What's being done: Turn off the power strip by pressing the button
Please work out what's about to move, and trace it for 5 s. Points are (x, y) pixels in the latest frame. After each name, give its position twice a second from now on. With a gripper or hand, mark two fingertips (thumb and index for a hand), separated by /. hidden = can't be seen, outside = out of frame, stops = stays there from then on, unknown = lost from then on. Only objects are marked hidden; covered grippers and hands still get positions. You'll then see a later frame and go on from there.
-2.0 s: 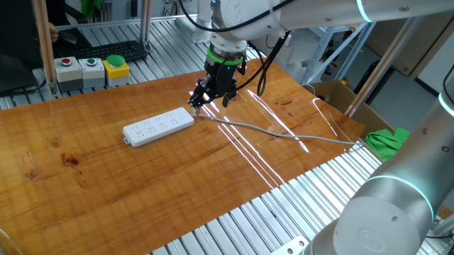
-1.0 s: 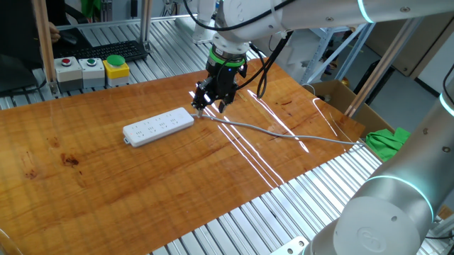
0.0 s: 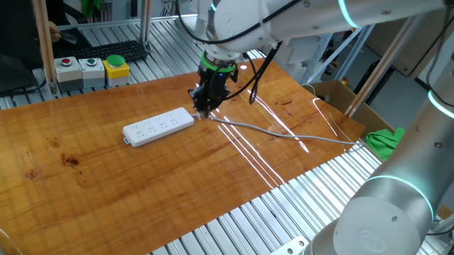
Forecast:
gripper: (202, 118)/(203, 118) (194, 116)/(201, 115) (187, 111)/(198, 109) (186, 107)/(196, 105) (184, 107)/(194, 105) (183, 106)/(193, 104) stops

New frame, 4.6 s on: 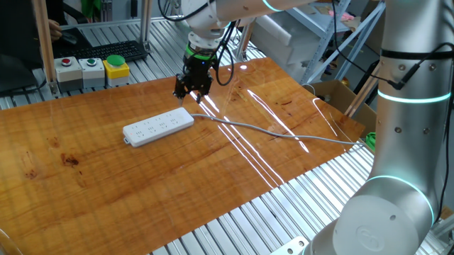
gripper: (180, 105)/(196, 103) (181, 106)/(197, 103) (183, 106)/(193, 105) (181, 110)/(191, 108) (180, 113)/(195, 110) stops

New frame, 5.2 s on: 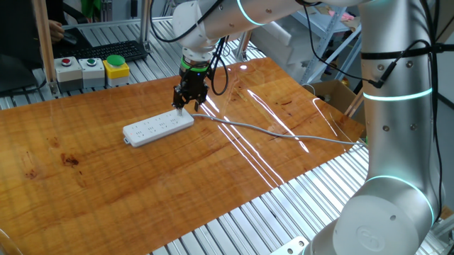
gripper: (180, 115)/(195, 111) (180, 115)/(195, 111) (182, 115)/(196, 111) (181, 116)/(195, 112) (179, 120)/(193, 116) (182, 117)/(197, 113) (184, 117)/(198, 112) (184, 117)/(198, 113) (182, 122)/(197, 117) (184, 118)/(199, 113) (185, 115)/(204, 108)

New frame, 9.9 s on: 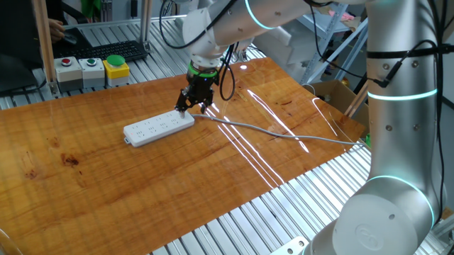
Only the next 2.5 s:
human hand: (62, 24)/(65, 30) (62, 24)/(65, 30) (62, 23)/(65, 30) (64, 24)/(66, 30) (71, 26)/(75, 30) (97, 36)/(112, 29)
gripper: (183, 118)/(202, 113) (182, 119)/(201, 114) (184, 116)/(203, 111) (187, 113)/(207, 108) stops

